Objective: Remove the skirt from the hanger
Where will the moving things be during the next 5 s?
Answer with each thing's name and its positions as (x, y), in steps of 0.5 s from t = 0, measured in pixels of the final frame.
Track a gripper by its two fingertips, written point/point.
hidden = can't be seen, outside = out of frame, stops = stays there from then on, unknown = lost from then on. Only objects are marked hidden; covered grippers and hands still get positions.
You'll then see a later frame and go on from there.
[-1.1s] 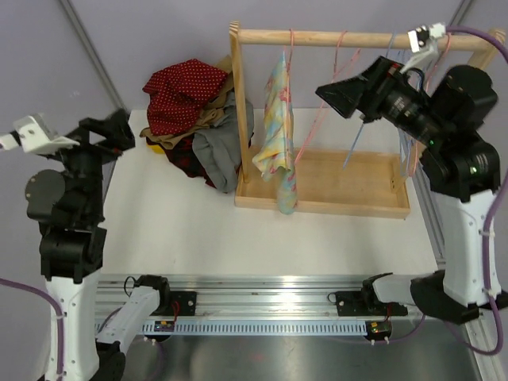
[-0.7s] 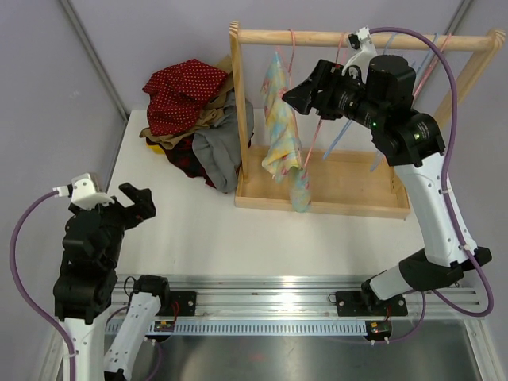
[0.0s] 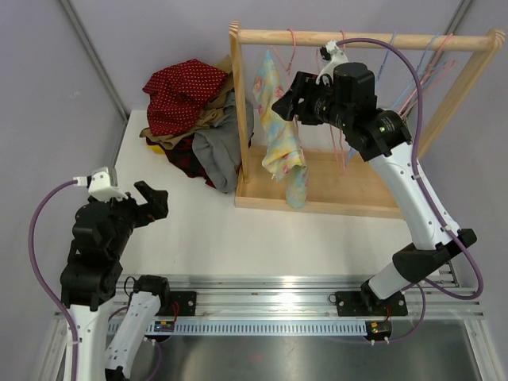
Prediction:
pastel floral skirt: (281, 133) (280, 137) (286, 141) (297, 149) (308, 162) (303, 204) (258, 246) (224, 205) (186, 109) (184, 97) (183, 98)
pink wire hanger: (289, 102) (288, 102) (298, 105) (312, 112) (320, 120) (325, 120) (339, 125) (345, 157) (344, 167) (347, 167) (341, 158)
robot's left gripper: (136, 199)/(166, 191) (160, 179)/(188, 178) (240, 135)/(265, 148) (280, 160)/(298, 181) (300, 180)/(300, 180) (280, 254)/(280, 255) (270, 273)/(270, 273) (221, 180)/(221, 180) outside (221, 118)/(237, 110) (164, 48)/(189, 38)
robot's right gripper: (275, 107)/(294, 109) (283, 111)/(283, 111) (290, 110)/(290, 110) (315, 121)/(315, 121) (315, 131)/(315, 131) (319, 132)/(319, 132) (331, 121)/(331, 121) (338, 168)/(338, 168) (338, 175)/(338, 175) (339, 174)/(339, 174) (336, 169)/(336, 169)

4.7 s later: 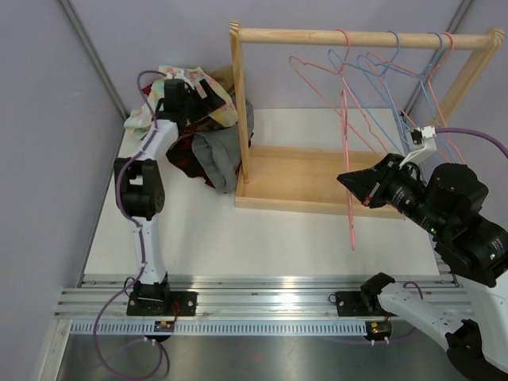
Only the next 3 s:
pink wire hanger: (348, 168) (336, 148) (296, 102) (291, 102) (288, 102) (290, 101) (278, 99)
robot's left gripper: (206, 112)/(224, 101) (119, 65)/(151, 64) (125, 193)/(158, 189) (132, 207)/(163, 201) (136, 207)/(166, 201) (141, 203)/(171, 198) (145, 203)/(174, 198)
robot's right gripper: (340, 175)/(340, 175) (327, 157)/(327, 157) (291, 113)/(291, 113) (280, 99)/(280, 99) (286, 109)/(311, 114) (378, 180)/(400, 181) (396, 210)/(420, 214)

